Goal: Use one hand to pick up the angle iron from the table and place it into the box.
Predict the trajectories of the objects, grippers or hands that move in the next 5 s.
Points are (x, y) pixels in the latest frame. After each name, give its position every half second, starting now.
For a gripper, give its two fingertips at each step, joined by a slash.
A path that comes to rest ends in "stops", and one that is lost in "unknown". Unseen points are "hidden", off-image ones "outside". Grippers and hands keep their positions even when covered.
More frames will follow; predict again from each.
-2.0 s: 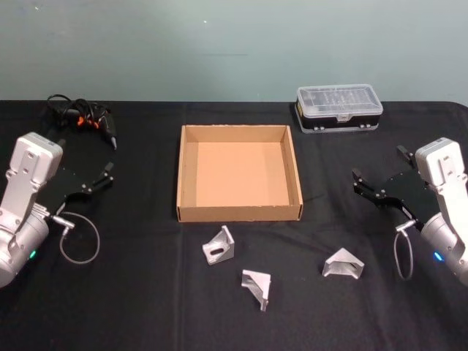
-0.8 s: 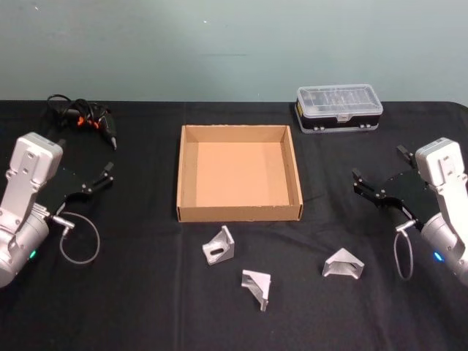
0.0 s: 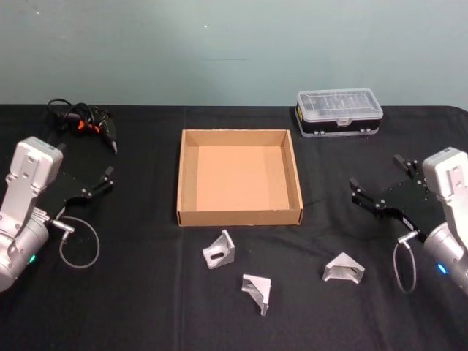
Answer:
silver angle bracket: (343, 265) (343, 265) (343, 265) (343, 265) (343, 265) (343, 265) (335, 269) (332, 267) (315, 230) (288, 170) (265, 163)
robot's right gripper: (355, 179)/(397, 157) (336, 214)/(372, 184) (332, 260)/(361, 223) (329, 277)/(355, 240) (327, 278)/(353, 242) (328, 275)/(351, 244) (334, 267)/(346, 251) (336, 264)/(345, 252) (327, 239)/(336, 227) (292, 173)/(300, 161) (263, 151)/(271, 141)

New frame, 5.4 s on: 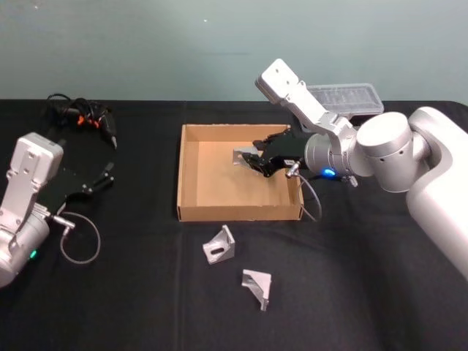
silver angle bracket: (247, 157) (247, 158) (243, 174) stops
robot's right gripper: (248, 158)/(256, 148) (248, 157)/(256, 147) (243, 163)/(261, 141) (240, 167)/(265, 137) (253, 181)/(279, 146) (272, 242)/(296, 198) (261, 287)/(279, 237) (256, 301)/(274, 253) (255, 314)/(272, 265) (258, 321)/(274, 273) (258, 318)/(274, 274)

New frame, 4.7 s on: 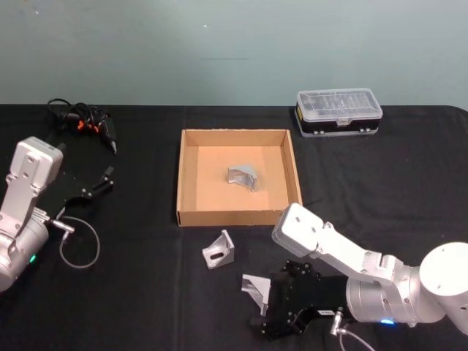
silver angle bracket: (257, 288) (256, 288) (255, 288) (265, 252) (277, 206) (283, 172) (276, 162) (268, 163) (268, 163) (269, 166) (271, 168)
robot's right gripper: (258, 320)/(274, 273) (259, 314)/(272, 277) (261, 308)/(270, 283) (264, 298)/(273, 273) (278, 235)/(290, 212) (287, 185)/(299, 166) (273, 174)/(286, 157) (266, 174)/(278, 158) (264, 174)/(279, 156) (260, 181)/(284, 150) (258, 180)/(283, 149)

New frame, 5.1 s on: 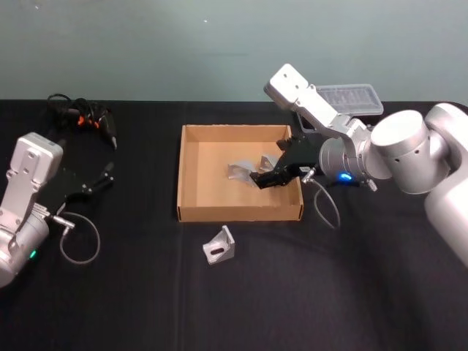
silver angle bracket: (219, 247) (219, 247) (219, 247) (219, 247) (219, 247) (219, 247) (219, 247) (219, 247) (219, 247) (215, 252) (214, 235)
robot's right gripper: (256, 179)/(280, 147) (233, 196)/(257, 160) (218, 242)/(240, 203) (215, 278)/(236, 238) (215, 273)/(240, 236) (214, 265)/(242, 231) (213, 263)/(243, 231) (215, 262)/(242, 232) (221, 254)/(235, 239) (229, 248)/(231, 245) (227, 243)/(229, 240)

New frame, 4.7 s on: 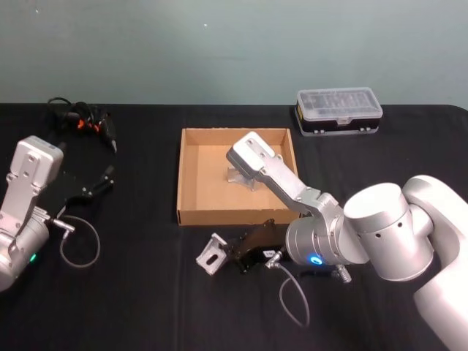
silver angle bracket: (214, 254) (214, 222) (215, 189) (213, 173) (210, 180) (214, 184) (211, 188) stops
robot's right gripper: (229, 248)/(231, 245) (226, 224)/(229, 221) (241, 165)/(243, 162) (224, 170)/(226, 167) (221, 176)/(223, 173) (220, 177)/(224, 172) (212, 185)/(229, 166) (219, 181)/(247, 149) (230, 167)/(262, 133) (243, 168)/(280, 134) (246, 169)/(283, 136)

